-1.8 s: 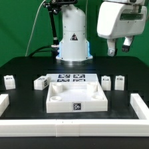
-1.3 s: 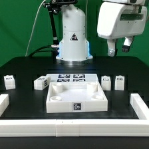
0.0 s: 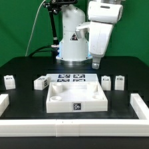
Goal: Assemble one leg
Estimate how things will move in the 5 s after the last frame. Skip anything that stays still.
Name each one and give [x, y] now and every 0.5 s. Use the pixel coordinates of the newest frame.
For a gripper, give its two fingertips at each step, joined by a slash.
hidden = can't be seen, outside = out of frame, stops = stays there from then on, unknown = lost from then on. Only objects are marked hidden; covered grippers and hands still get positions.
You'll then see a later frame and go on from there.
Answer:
white square tabletop: [77, 97] [77, 97] [77, 97] [77, 97] [77, 97] [78, 98] [81, 100] [90, 103] [99, 106] [104, 108] [106, 108]
gripper: [96, 67]/[97, 60] [83, 74]/[80, 67] [82, 75]/[79, 67] [79, 87]/[76, 78] [79, 93]/[76, 84] [78, 89]/[77, 88] [78, 89]/[77, 88] [84, 91]/[84, 90] [97, 97]/[97, 95] [106, 98]/[106, 97] [106, 100]/[105, 95]

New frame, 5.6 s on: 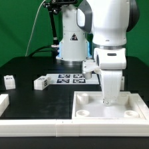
gripper: [107, 103]/[104, 92] [106, 94]/[105, 84] [102, 85]/[104, 77] [99, 85]/[109, 78] [103, 82]/[121, 79] [108, 80]/[128, 79] [107, 77]/[127, 77] [106, 75]/[126, 76] [109, 76]/[128, 77] [115, 79]/[134, 79] [113, 81]/[131, 81]

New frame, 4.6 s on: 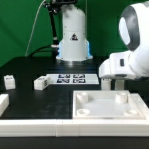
white table leg: [120, 83] [120, 83] [120, 83] [120, 83] [121, 81] [125, 77] [126, 76] [129, 71] [128, 70] [123, 72] [122, 74]
white table leg: [106, 83] [103, 83] [101, 83] stops
gripper: [115, 79]/[133, 80] [112, 81]/[130, 81] [113, 81]/[127, 82] [116, 82]/[124, 82] [116, 78]/[124, 78] [119, 75]/[127, 75] [121, 76]/[129, 76] [122, 68]/[131, 67] [125, 69]/[134, 68] [116, 72]/[125, 71] [116, 71]/[125, 70]

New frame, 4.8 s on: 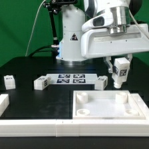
white table leg: [121, 72] [124, 78] [122, 81] [134, 85] [134, 89] [134, 92] [135, 94] [135, 97] [136, 97] stops
gripper: [115, 72]/[124, 70] [116, 78]/[125, 77] [115, 80]/[124, 79] [126, 85]/[137, 83] [127, 88]/[137, 86] [127, 91]/[137, 89] [126, 94]/[137, 92] [126, 97]/[136, 95] [122, 98]/[141, 95] [119, 98]/[143, 94] [121, 91]/[145, 88]

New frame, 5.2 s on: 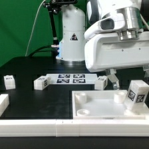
white table leg: [136, 98] [136, 98] [136, 98] [136, 98] [136, 98] [135, 98] [133, 98] [132, 98] [136, 97] [138, 97] [139, 97]
gripper: [121, 89]/[145, 85] [126, 88]/[148, 82] [125, 90]/[148, 83] [124, 93]/[148, 86] [129, 91]/[143, 87] [129, 91]/[140, 88] [126, 91]/[139, 90] [126, 90]/[139, 91] [135, 89]/[145, 92] [131, 88]/outside [129, 89]/outside

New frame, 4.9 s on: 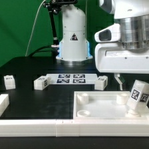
white table leg: [139, 97] [139, 97] [138, 97] [137, 97] [135, 98] [133, 98] stops
gripper: [128, 89]/outside [129, 92]/outside [128, 95]/outside [130, 94]/[141, 91] [129, 94]/[141, 91] [126, 94]/[139, 94] [129, 93]/[139, 95] [129, 92]/[142, 96] [122, 92]/outside [121, 94]/outside [122, 96]/[145, 92]

